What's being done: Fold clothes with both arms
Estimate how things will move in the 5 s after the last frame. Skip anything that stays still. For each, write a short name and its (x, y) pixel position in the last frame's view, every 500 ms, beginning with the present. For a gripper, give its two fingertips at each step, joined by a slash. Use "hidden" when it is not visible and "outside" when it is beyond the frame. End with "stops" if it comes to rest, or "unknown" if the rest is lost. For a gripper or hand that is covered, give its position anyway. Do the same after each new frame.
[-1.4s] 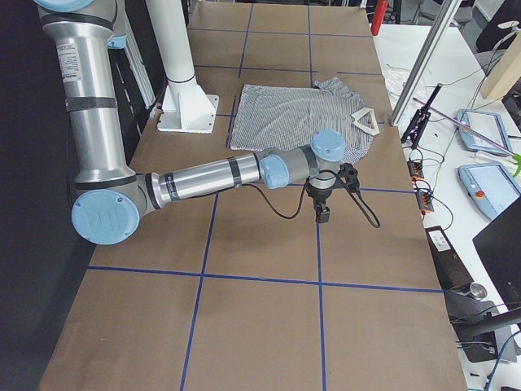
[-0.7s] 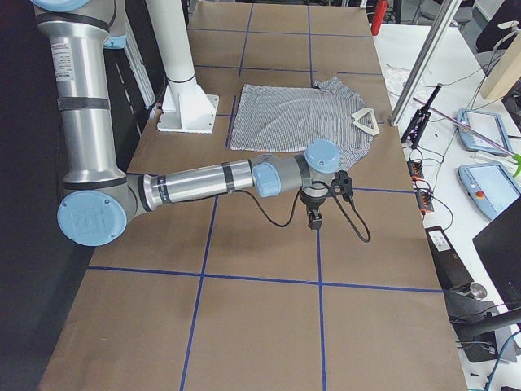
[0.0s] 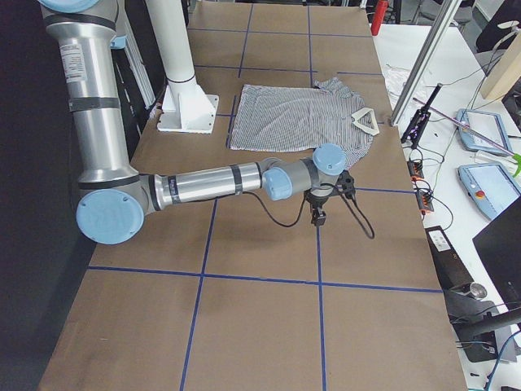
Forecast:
robot's left gripper: (309, 3)/(305, 10) (309, 3)/(304, 10) (309, 3)/(305, 10) (310, 3)/(304, 9) (310, 2)/(304, 9) (309, 2)/(304, 8) (308, 1)/(302, 7) (306, 1)/(301, 7) (305, 5)/(299, 10) (317, 24)/(313, 28) (331, 52)/(331, 58)
robot's right gripper: (324, 179)/(330, 200) (345, 156)/(347, 175) (346, 161)/(343, 177) (342, 165)/(339, 180) (340, 170)/(338, 179) (340, 168)/(340, 168) (341, 144)/(341, 144) (344, 129)/(344, 129) (351, 120)/(350, 124) (366, 95)/(360, 111) (367, 114)/(361, 132)

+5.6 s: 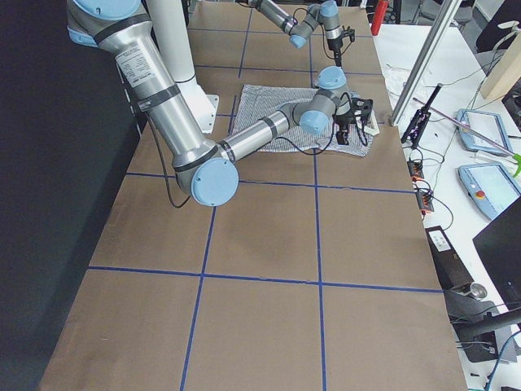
robot's left gripper: (340, 70)/(340, 76) (341, 76)/(341, 82) (339, 78)/(338, 83) (336, 78)/(336, 82) (335, 79)/(335, 83) (335, 81)/(335, 81) (337, 88)/(337, 88) (342, 98)/(342, 98) (339, 97)/(340, 99) (321, 86)/(321, 89) (309, 84)/(309, 86)
robot's right gripper: (351, 126)/(346, 145) (350, 133)/(345, 152) (351, 132)/(345, 150) (350, 132)/(345, 150) (350, 132)/(345, 150) (350, 130)/(345, 149) (349, 129)/(344, 147) (348, 129)/(343, 148) (341, 122)/(335, 140) (308, 107)/(300, 124) (267, 111)/(257, 125)

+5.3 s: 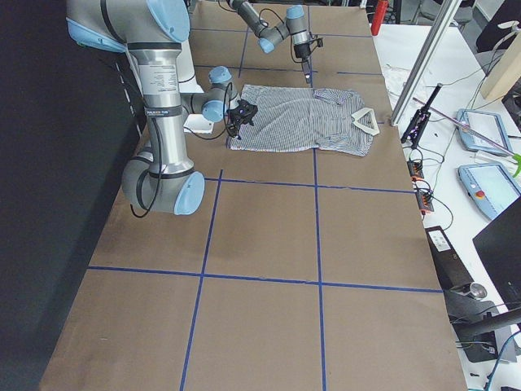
robot's left gripper: (309, 84)/(309, 86) (309, 84)/(309, 86) (309, 84)/(309, 86) (309, 84)/(309, 86) (309, 83)/(309, 85) (300, 77)/(302, 78) (264, 79)/(267, 82) (248, 84)/(250, 89) (247, 84)/(249, 89) stops
robot's right gripper: (254, 124)/(242, 137) (241, 135)/(229, 147) (237, 139)/(226, 149) (236, 143)/(228, 150) (233, 147)/(232, 147) (233, 140)/(233, 140) stops

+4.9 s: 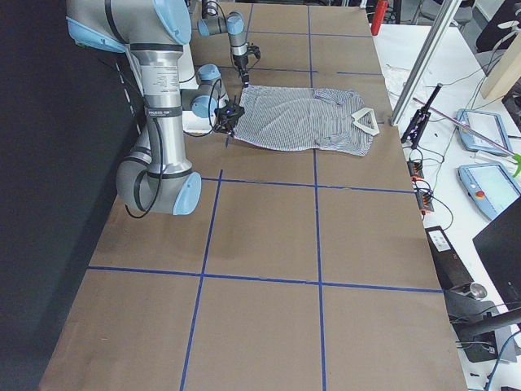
robot's left gripper: (245, 85)/(247, 90) (244, 87)/(246, 90) (244, 88)/(244, 88) (233, 81)/(233, 81) (222, 74)/(222, 74) (260, 74)/(260, 74) (297, 76)/(297, 76) (318, 76)/(318, 76) (326, 80)/(326, 80) (328, 83)/(328, 84) (326, 79)/(326, 80)
robot's right gripper: (233, 137)/(233, 137) (233, 137)/(233, 137) (233, 136)/(233, 137) (224, 132)/(224, 132) (217, 125)/(217, 125) (260, 122)/(260, 123) (306, 135)/(305, 135) (335, 139)/(335, 139) (342, 143)/(342, 144) (343, 142)/(339, 147) (335, 138)/(329, 146)

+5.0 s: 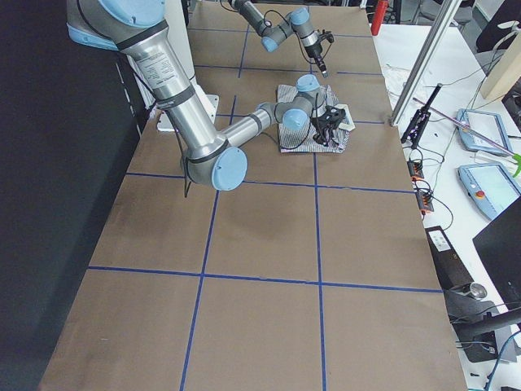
striped polo shirt: (312, 119) (312, 119) (312, 119) (310, 119) (300, 122) (289, 125) (276, 128) (263, 131) (250, 134) stops
robot's left gripper: (326, 79)/(326, 80) (324, 78)/(325, 79) (324, 78)/(325, 80) (324, 78)/(325, 80) (324, 78)/(325, 79) (324, 78)/(325, 80) (326, 79)/(326, 80) (312, 81)/(312, 83) (282, 83)/(286, 84) (264, 91)/(267, 94) (258, 93)/(261, 97)
robot's right gripper: (335, 138)/(329, 146) (309, 140)/(301, 150) (292, 143)/(283, 153) (287, 146)/(279, 155) (283, 148)/(282, 149) (252, 134)/(252, 135) (204, 132)/(204, 133) (211, 131)/(203, 141) (270, 128)/(257, 144) (288, 133)/(274, 149) (287, 136)/(273, 152)

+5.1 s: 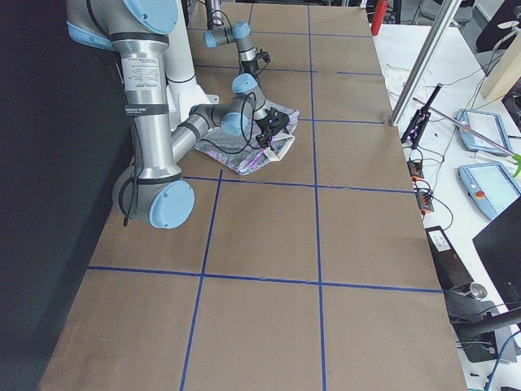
striped polo shirt: (250, 134) (250, 134) (250, 134) (253, 132) (273, 122) (293, 111) (298, 109) stops
robot's left gripper: (257, 94)/(260, 98) (256, 95)/(258, 99) (257, 97)/(258, 98) (258, 92)/(258, 92) (282, 84)/(282, 85) (330, 84)/(330, 84) (348, 82)/(349, 82) (337, 73)/(340, 76) (333, 72)/(335, 74) stops
robot's right gripper: (287, 135)/(273, 151) (287, 132)/(273, 147) (287, 130)/(274, 146) (286, 130)/(273, 145) (286, 129)/(272, 144) (286, 127)/(273, 143) (288, 119)/(276, 135) (284, 100)/(274, 115) (270, 99)/(266, 112) (259, 108)/(259, 119) (255, 115)/(255, 124)

